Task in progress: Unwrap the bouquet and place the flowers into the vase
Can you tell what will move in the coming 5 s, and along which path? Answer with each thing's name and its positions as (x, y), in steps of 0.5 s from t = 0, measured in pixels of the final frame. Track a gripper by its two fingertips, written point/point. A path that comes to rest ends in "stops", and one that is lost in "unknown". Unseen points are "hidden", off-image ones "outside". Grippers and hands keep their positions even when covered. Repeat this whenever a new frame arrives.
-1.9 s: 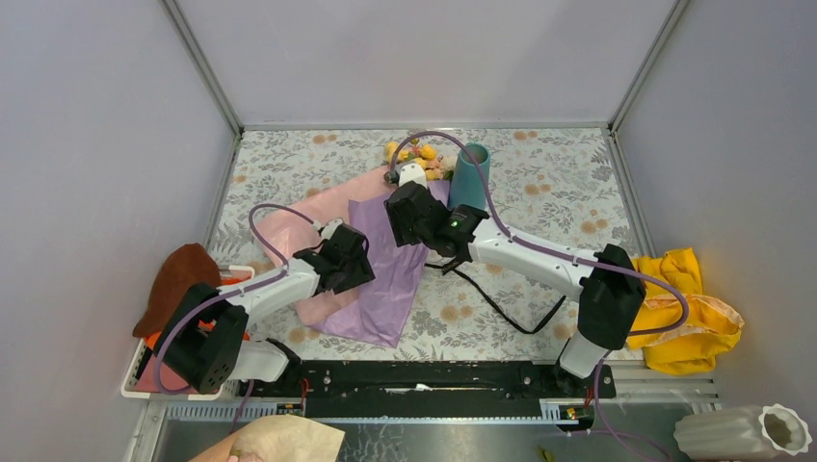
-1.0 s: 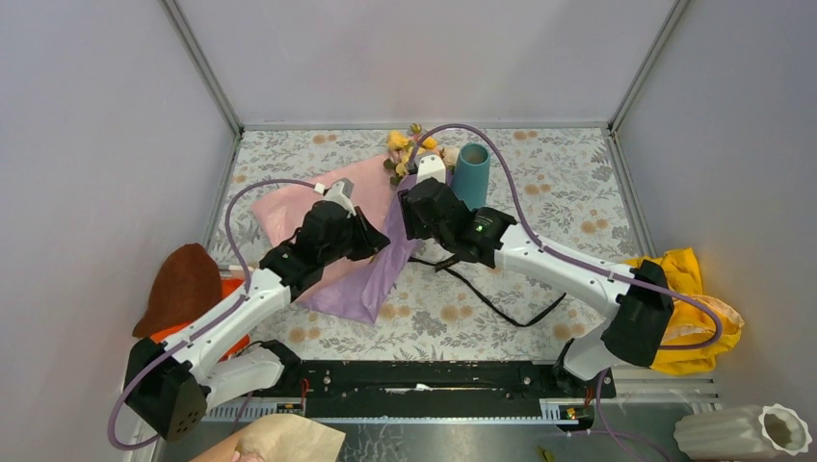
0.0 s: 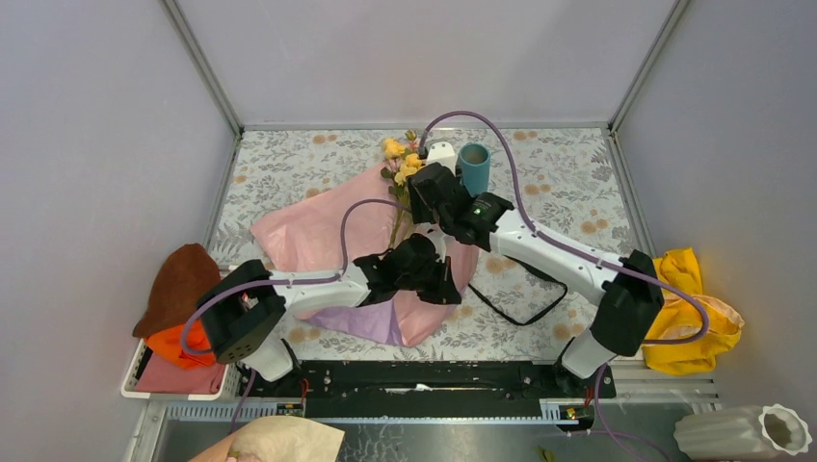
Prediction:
pink and purple wrapping paper: (365, 253) (365, 255) (364, 256) (374, 265) (379, 267) (380, 267) (380, 268) (380, 276) (380, 280) (384, 281) (388, 282)
yellow flower stem: (401, 199) (401, 201) (401, 203) (400, 206) (400, 207) (400, 207) (400, 207) (400, 207) (400, 207) (390, 211) (382, 214)
small pink flower stem: (397, 212) (397, 214) (397, 217) (395, 221) (394, 222) (394, 222) (394, 222) (394, 222) (394, 222) (388, 225) (383, 227)
robot's left gripper: (461, 299)/(461, 299) (452, 303)/(452, 303) (442, 306)/(442, 306) (446, 283)/(447, 283) (411, 241)/(420, 242) (403, 272)/(407, 272) (393, 312)/(393, 312) (385, 364)/(386, 364) (397, 391)/(397, 391) (419, 346)/(420, 346) (397, 268)/(397, 268)
robot's right gripper: (418, 204)/(444, 199) (421, 217)/(443, 214) (435, 232)/(456, 229) (434, 233)/(456, 229) (451, 252)/(473, 248) (454, 247)/(476, 243) (448, 238)/(471, 234) (418, 229)/(440, 225) (408, 237)/(428, 234) (415, 240)/(418, 240) (418, 236)/(418, 236)

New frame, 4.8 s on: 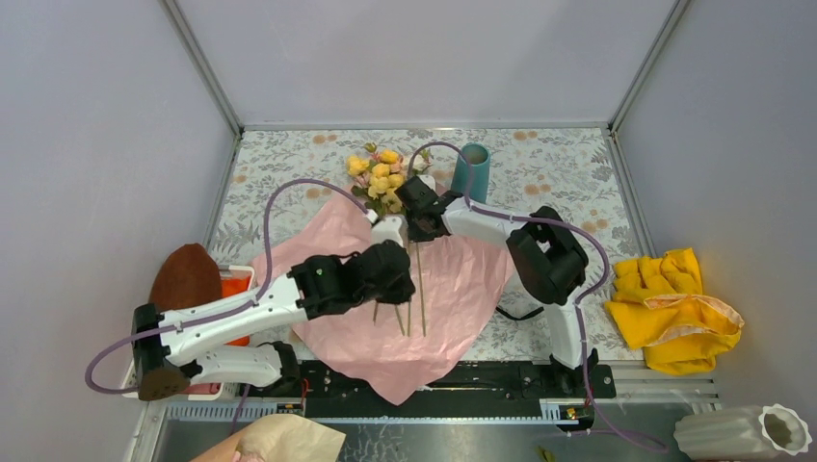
white flower stem: (420, 226) (417, 203) (426, 128) (464, 47) (485, 29) (497, 30) (510, 32) (510, 31) (508, 25) (505, 21) (497, 33)
robot's left gripper: (412, 288)/(413, 289) (381, 276)/(382, 276) (390, 278)/(390, 278) (394, 278)/(394, 278) stops
robot's right gripper: (417, 239)/(417, 239) (417, 219)/(417, 219) (423, 174)/(423, 174) (461, 77)/(461, 77) (490, 45)/(490, 45) (502, 51)/(502, 51) stops

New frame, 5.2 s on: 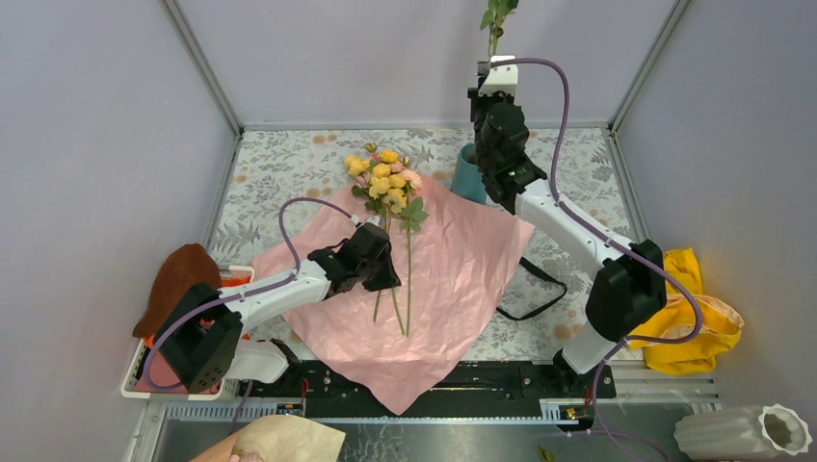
white flower stem: (494, 38) (492, 79) stops
peach rose stem: (408, 232) (408, 232) (408, 232) (408, 232) (408, 232) (408, 232) (407, 231) (406, 228) (405, 222) (403, 204) (435, 121)
yellow flower stem: (382, 214) (382, 214) (382, 214) (382, 214) (382, 214) (382, 214) (381, 214) (379, 213) (375, 214) (361, 216) (377, 213)
robot's left gripper: (399, 281)/(399, 281) (401, 281)/(401, 281) (401, 281)/(401, 281) (397, 280)/(397, 280) (353, 245)/(353, 245) (337, 252)/(337, 252) (338, 258)/(338, 258) (343, 263)/(343, 263) (351, 267)/(351, 267) stops
robot's right gripper: (491, 81)/(491, 81) (477, 115)/(500, 115) (482, 134)/(511, 136) (488, 142)/(517, 141) (422, 185)/(444, 179) (410, 232)/(416, 230) (404, 237)/(411, 235) (403, 232)/(410, 230) (410, 234)/(411, 234) (411, 212)/(411, 212) (431, 146)/(431, 146)

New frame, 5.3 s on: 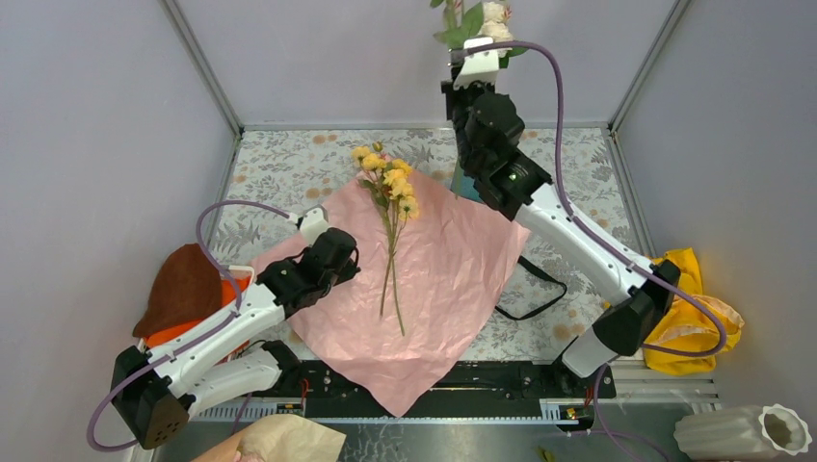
peach rose stem: (457, 64) (462, 66) (467, 69) (466, 79) (452, 97) (434, 104) stops
robot's right gripper: (463, 72)/(463, 72) (482, 31)/(482, 31) (474, 87)/(474, 87) (466, 113)/(493, 110) (474, 113)/(511, 112) (471, 106)/(506, 100) (395, 179)/(420, 167) (395, 225)/(412, 218) (395, 218)/(412, 213) (392, 225)/(402, 223) (397, 223)/(399, 222)

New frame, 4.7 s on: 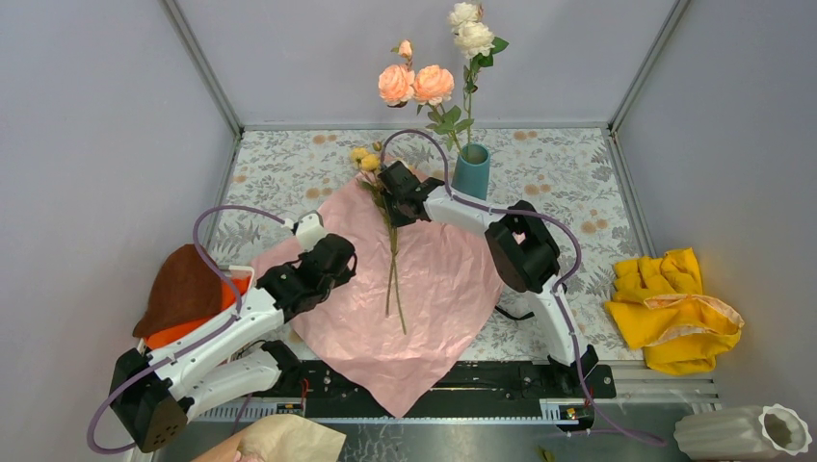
peach rose stem: (431, 108) (431, 108) (431, 108) (435, 106) (464, 95) (519, 116) (511, 139) (512, 144) (517, 143) (523, 137) (529, 133)
yellow flower stem: (388, 211) (389, 212) (394, 211) (406, 185) (424, 120) (459, 80) (457, 62) (470, 51) (486, 46) (485, 59) (482, 73)
robot's right gripper: (395, 223)/(398, 223) (400, 223)/(401, 222) (405, 219)/(406, 219) (411, 184)/(412, 184) (433, 122)/(435, 122) (468, 88)/(470, 87) (460, 75)/(461, 74) (455, 52)/(456, 52) (491, 31)/(493, 31) (486, 47)/(488, 47) (481, 80)/(483, 80)

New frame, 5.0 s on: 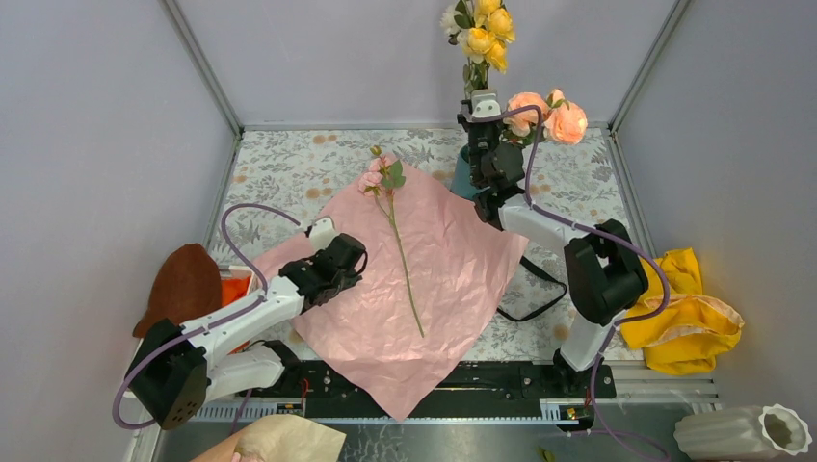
yellow flower stem: (481, 74) (474, 78) (474, 89) stops
robot's right gripper: (482, 82)/(483, 81) (470, 87)/(504, 84) (476, 73)/(519, 68) (457, 86)/(478, 73) (395, 188)/(402, 184) (396, 221)/(401, 219) (388, 238)/(396, 235) (396, 235)/(405, 232) (400, 231)/(408, 228) (407, 235)/(416, 232) (419, 246)/(419, 246)

